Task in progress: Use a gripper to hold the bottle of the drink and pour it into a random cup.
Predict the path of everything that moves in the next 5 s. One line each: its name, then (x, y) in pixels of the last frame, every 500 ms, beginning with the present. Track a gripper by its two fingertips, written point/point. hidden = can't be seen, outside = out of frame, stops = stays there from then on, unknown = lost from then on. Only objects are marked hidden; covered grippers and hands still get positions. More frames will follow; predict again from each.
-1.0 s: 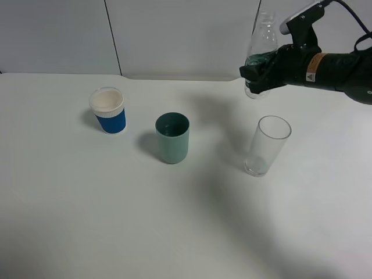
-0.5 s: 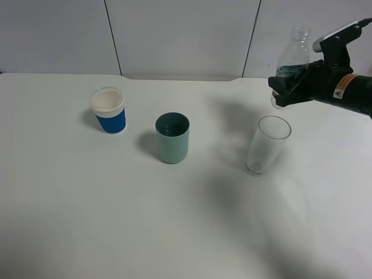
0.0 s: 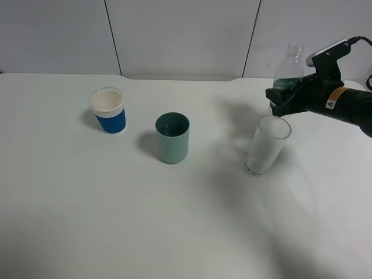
clear plastic bottle with green label: (287, 83) (292, 89) (293, 93) (289, 101) stops
black robot gripper: (267, 94)/(287, 85) (271, 99)/(291, 92) (273, 103)/(293, 95) (270, 104)/(294, 93) (269, 101)/(294, 91) (275, 87)/(301, 80) (293, 56)/(318, 52) outside outside outside outside

